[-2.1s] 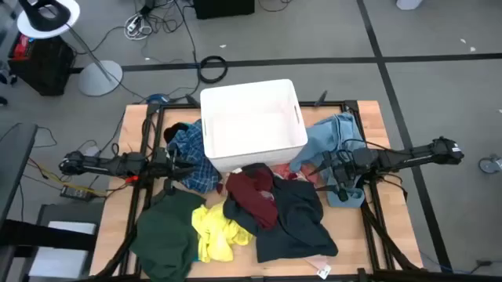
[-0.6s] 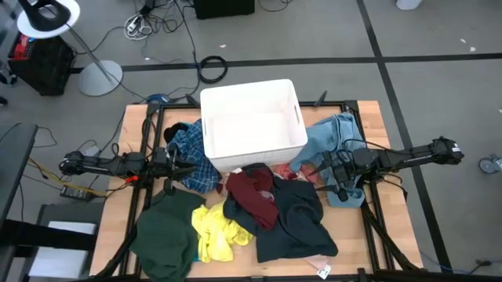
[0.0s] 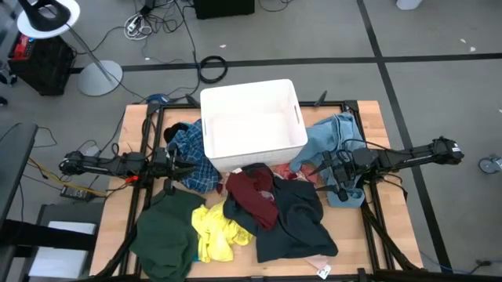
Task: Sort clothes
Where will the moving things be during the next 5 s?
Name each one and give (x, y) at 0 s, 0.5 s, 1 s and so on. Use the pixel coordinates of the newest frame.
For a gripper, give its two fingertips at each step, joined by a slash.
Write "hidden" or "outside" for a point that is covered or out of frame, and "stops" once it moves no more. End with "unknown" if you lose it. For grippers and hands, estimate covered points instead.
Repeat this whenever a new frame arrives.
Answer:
robot's right gripper: (313, 190)/(308, 176) (313, 190)/(308, 176) (313, 190)/(308, 176) (313, 190)/(308, 176) (313, 190)/(308, 176) (314, 190)/(308, 176) (313, 189)/(309, 178) (314, 180)/(311, 168) (319, 166)/(318, 153) (300, 177)/(298, 164) (270, 194)/(268, 181)

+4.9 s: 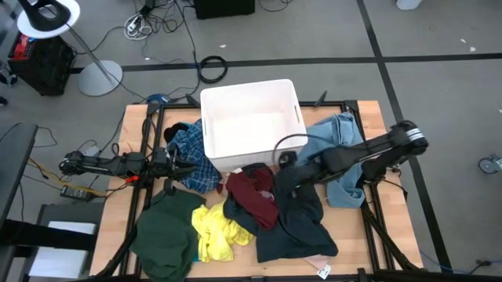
maroon garment: (253, 196) (253, 196) (254, 191) (257, 171) (256, 158) (250, 156) (245, 130) (260, 131) (266, 132) stops
robot's right gripper: (277, 192)/(275, 178) (260, 201)/(259, 189) (265, 184)/(264, 183) (267, 138)/(267, 138) (264, 155)/(264, 155) (258, 156)/(258, 156) (255, 103)/(255, 102) (267, 103)/(269, 97) (282, 105)/(286, 95) (303, 126)/(307, 117) (314, 147)/(320, 140)

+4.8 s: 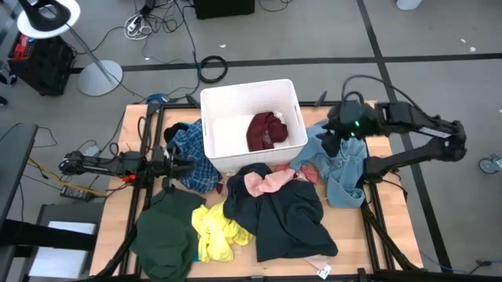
small pink garment: (267, 183) (267, 183) (267, 183) (267, 183) (266, 173) (263, 150) (261, 128) (260, 112) (256, 128) (251, 144) (251, 144)
robot's left gripper: (196, 162)/(195, 166) (185, 148)/(185, 153) (195, 162)/(195, 167) (200, 181)/(201, 186) (197, 188)/(197, 193) (193, 189)/(193, 194) (194, 181)/(196, 186) (197, 174)/(200, 186) (192, 166)/(198, 175) (189, 158)/(196, 165) (197, 169)/(197, 170)
robot's right gripper: (317, 138)/(322, 130) (307, 159)/(312, 152) (297, 179)/(301, 169) (282, 188)/(284, 178) (275, 182)/(276, 180) (283, 161)/(283, 161) (270, 112)/(271, 111) (265, 101)/(266, 99) (259, 109)/(264, 99) (274, 125)/(280, 111) (286, 149)/(293, 135)

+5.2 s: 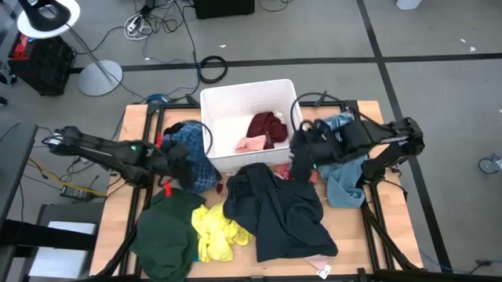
blue plaid shirt: (189, 154) (179, 139) (194, 116) (208, 126) (221, 136) (230, 142) (230, 142) (230, 142) (230, 140) (236, 130) (246, 126)
robot's left gripper: (192, 161)/(192, 161) (185, 131)/(185, 131) (218, 88)/(218, 88) (255, 99)/(255, 100) (243, 113)/(246, 119) (208, 124)/(212, 132) (187, 155)/(191, 162) (189, 160)/(192, 166) (195, 156)/(195, 156) (204, 114)/(204, 114) (244, 94)/(244, 95)
robot's right gripper: (292, 157)/(299, 142) (295, 180)/(303, 168) (275, 203)/(279, 192) (271, 205)/(275, 195) stops

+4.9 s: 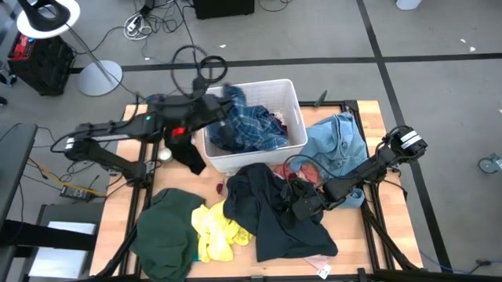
small black garment: (183, 147) (183, 147) (183, 147) (183, 147) (183, 147) (183, 147) (183, 147) (183, 146) (183, 131) (194, 114) (227, 114)
robot's left gripper: (240, 97)/(240, 97) (239, 115)/(242, 119) (225, 118)/(230, 126) (187, 120)/(193, 126) (167, 130)/(174, 133) (166, 131)/(174, 133) (173, 138)/(177, 139) (173, 134)/(173, 134) (175, 109)/(175, 109) (203, 80)/(203, 80) (241, 87)/(241, 87)

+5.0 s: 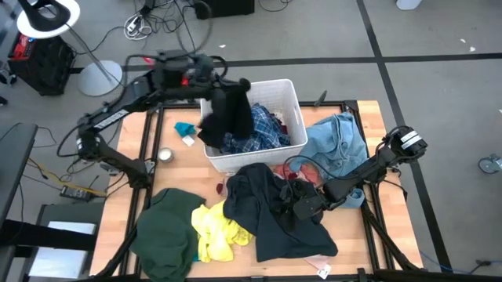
small black garment: (227, 114) (241, 127) (242, 130) stops
teal sock: (185, 129) (185, 129) (185, 129) (185, 129) (185, 129) (185, 129) (185, 129) (186, 126) (189, 118) (192, 110) (204, 114)
robot's left gripper: (241, 87)/(241, 87) (248, 106)/(249, 108) (237, 110)/(241, 116) (209, 105)/(213, 111) (173, 110)/(179, 112) (184, 122)/(190, 123) (189, 126)/(194, 128) (192, 136)/(192, 136) (189, 140)/(189, 140) (182, 120)/(182, 120) (212, 99)/(212, 99)

